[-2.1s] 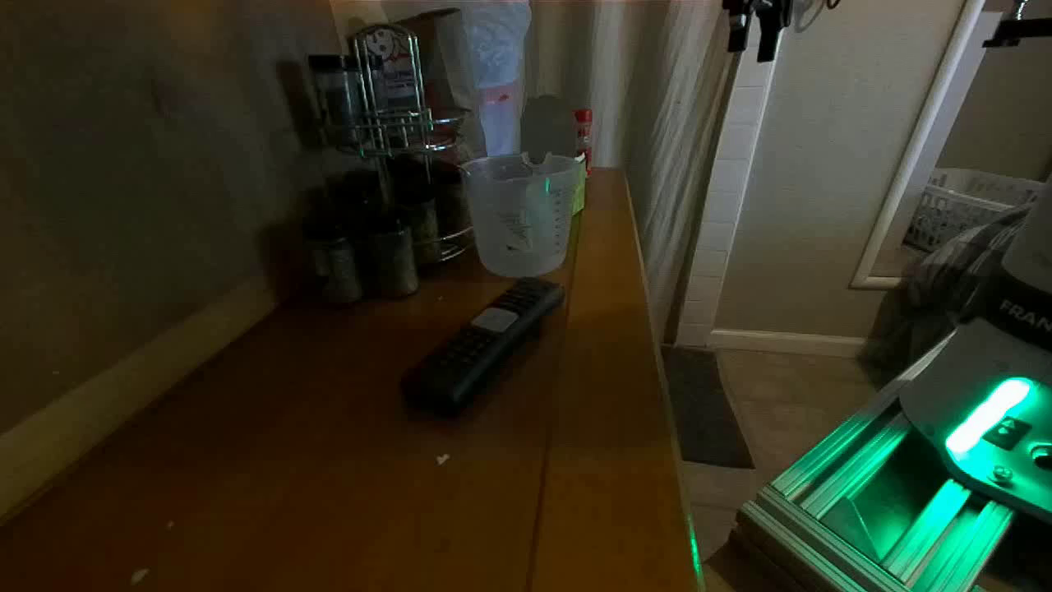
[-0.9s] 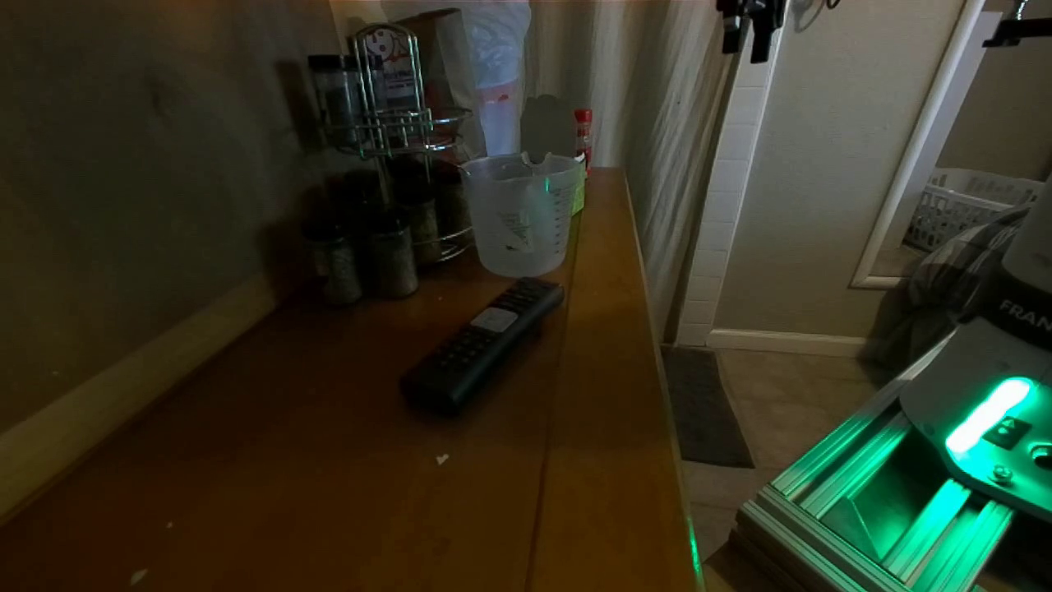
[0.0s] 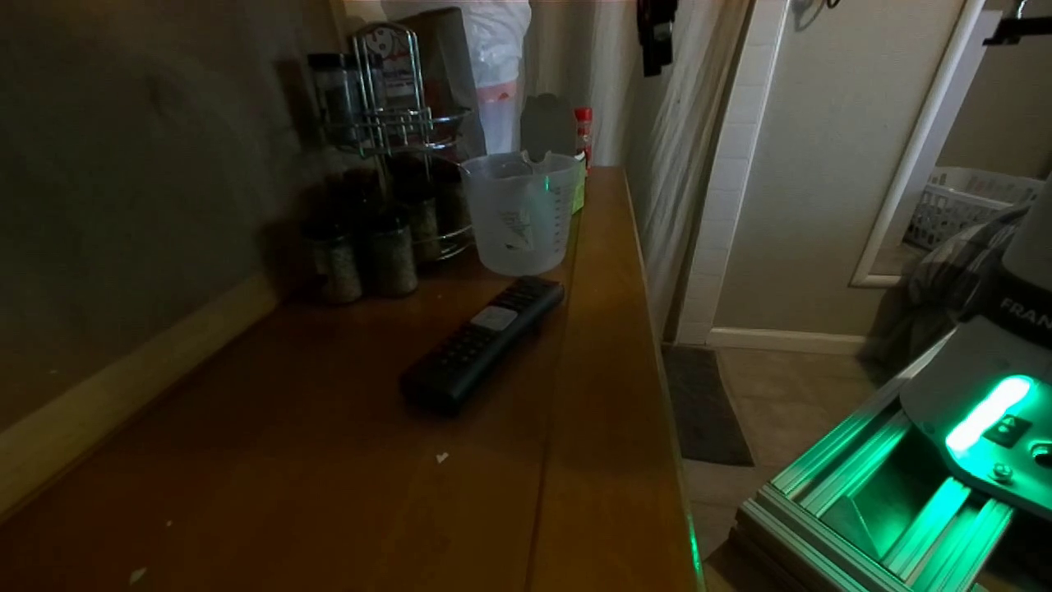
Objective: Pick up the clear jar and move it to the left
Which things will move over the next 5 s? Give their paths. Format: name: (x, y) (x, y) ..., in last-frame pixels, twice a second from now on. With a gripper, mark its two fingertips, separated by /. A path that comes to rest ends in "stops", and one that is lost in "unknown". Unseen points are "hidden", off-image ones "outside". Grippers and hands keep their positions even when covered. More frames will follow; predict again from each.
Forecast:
gripper: (655, 76)/(662, 68) (655, 79)/(680, 69) (632, 75)/(663, 69) (578, 65)/(625, 67) (541, 81)/(599, 91) (513, 96)/(577, 111) (520, 118)/(584, 128) (502, 135)/(567, 145) (498, 151)/(557, 161) (506, 163)/(550, 170) (519, 172)/(545, 175)

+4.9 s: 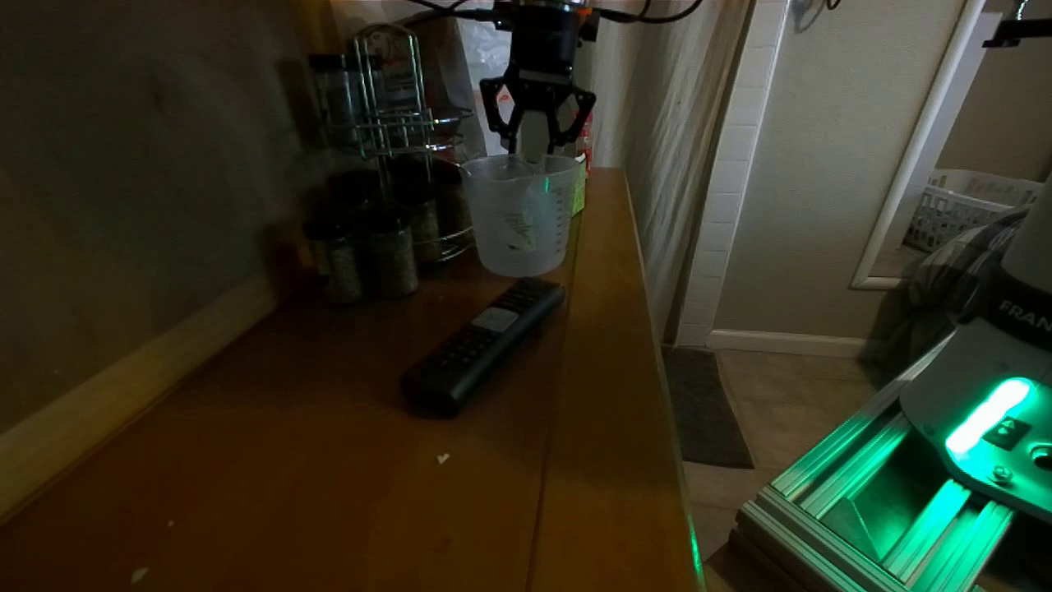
gripper: (512, 169)/(547, 173) (533, 178)/(548, 179) (546, 175)/(546, 175) (542, 178)/(542, 178) (542, 193)/(555, 193) (513, 188)/(562, 187) (507, 181)/(575, 176) (528, 191)/(596, 178) (523, 181)/(583, 176) (542, 190)/(599, 181) (539, 188)/(598, 181)

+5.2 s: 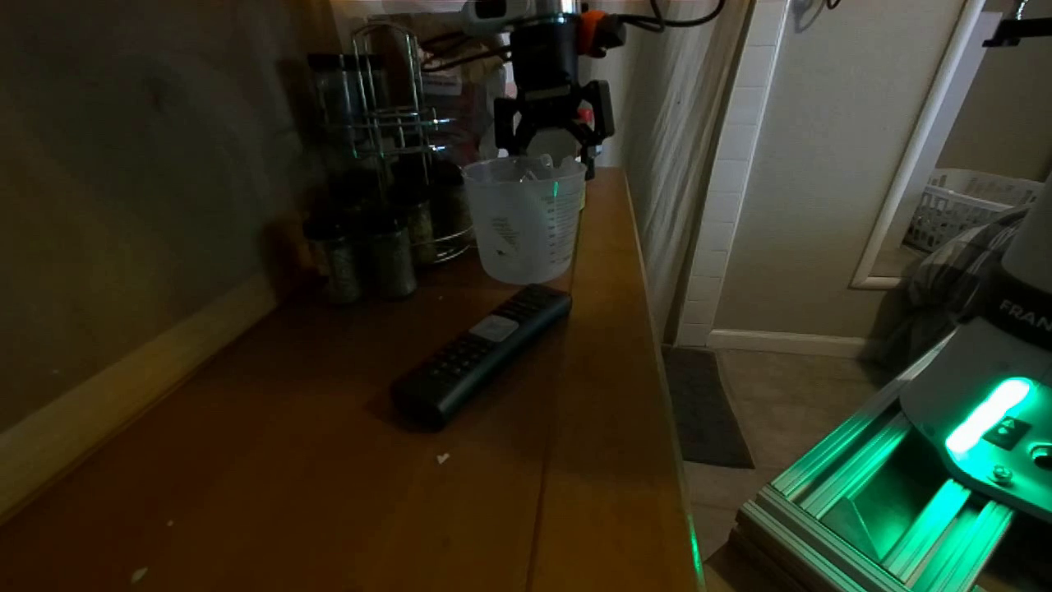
clear plastic measuring cup: (524, 215) (524, 215) (524, 215) (526, 217) (528, 217) (525, 217) (520, 217) (510, 216) (500, 215) (480, 200) (444, 196)
metal fork: hidden hidden hidden hidden (498, 181) (494, 178) (486, 186) (473, 191) (459, 194) (434, 171) (389, 160)
gripper: (529, 183)/(587, 180) (518, 174)/(578, 177) (531, 164)/(591, 167) (543, 164)/(594, 167) (553, 167)/(579, 169) (551, 168)/(575, 170) (547, 168)/(571, 170) (539, 156)/(564, 157) (528, 160)/(552, 160) (514, 147)/(539, 147) (497, 136)/(523, 135)

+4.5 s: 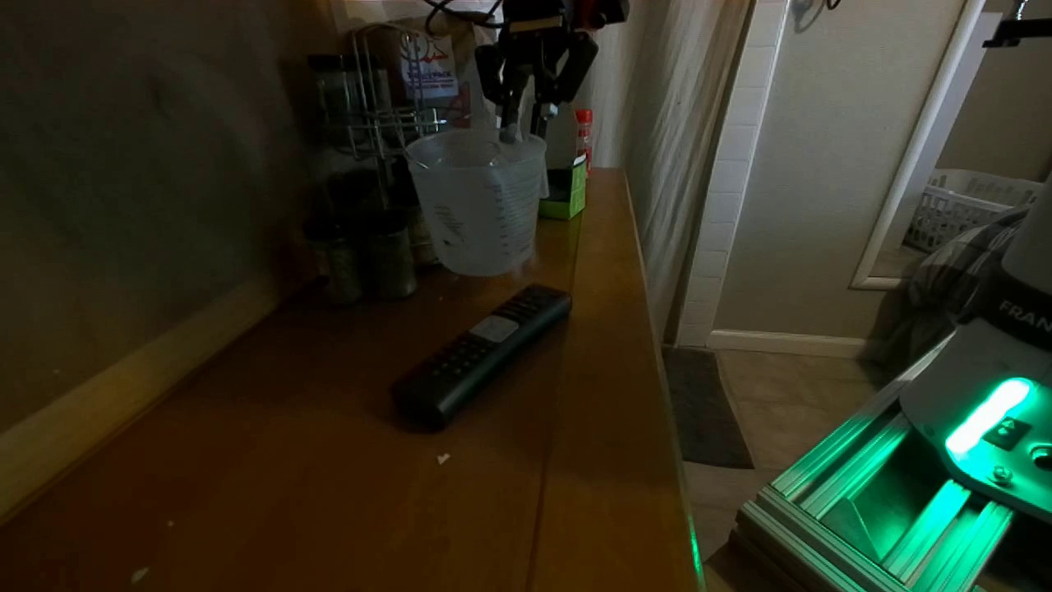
clear plastic measuring cup: (478, 199) (442, 196) (406, 193) (374, 207) (356, 218) (350, 217) (308, 227) (234, 244) (161, 262) (148, 292) (149, 353)
metal fork: (432, 169) (386, 159) (341, 149) (319, 152) (323, 157) (338, 155) (288, 171) (180, 202) (72, 233) (50, 272) (44, 350)
gripper: (513, 145)/(538, 145) (494, 136)/(521, 135) (456, 134)/(486, 134) (426, 140)/(462, 141) (396, 155)/(435, 155) (405, 159)/(442, 158) (378, 110)/(419, 110) (323, 112)/(368, 114) (260, 157)/(306, 162) (252, 179)/(298, 183) (250, 226)/(300, 231)

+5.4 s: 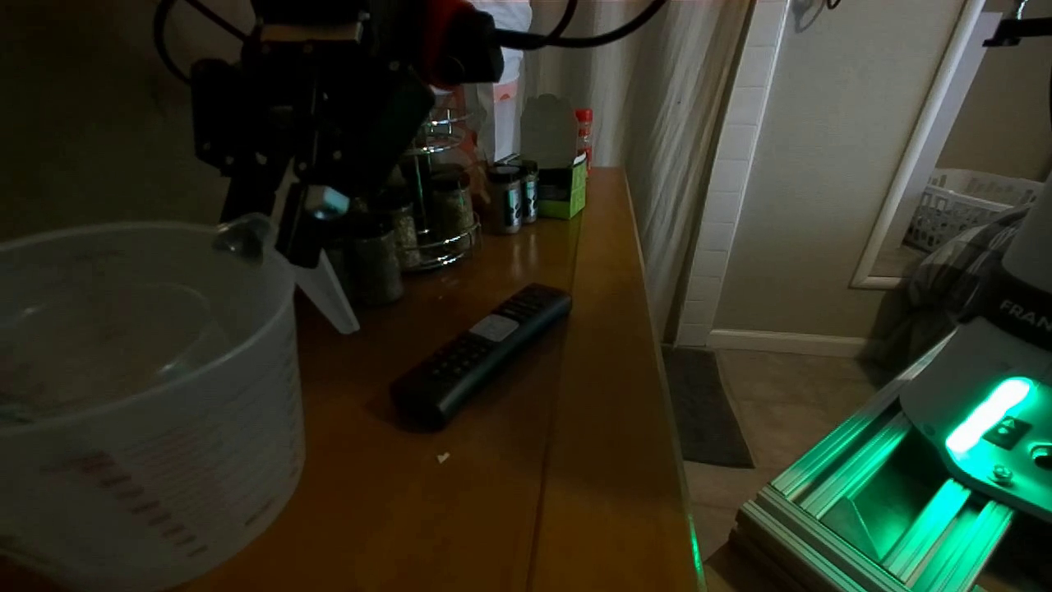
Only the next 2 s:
clear plastic measuring cup: (128, 400) (161, 436) (184, 444) stops
metal fork: (20, 414) (62, 436) (124, 377) (144, 366) (155, 365)
gripper: (252, 258)/(300, 265) (294, 294)/(341, 301) (299, 298)/(370, 307) (263, 252)/(390, 266) (233, 155)/(370, 183)

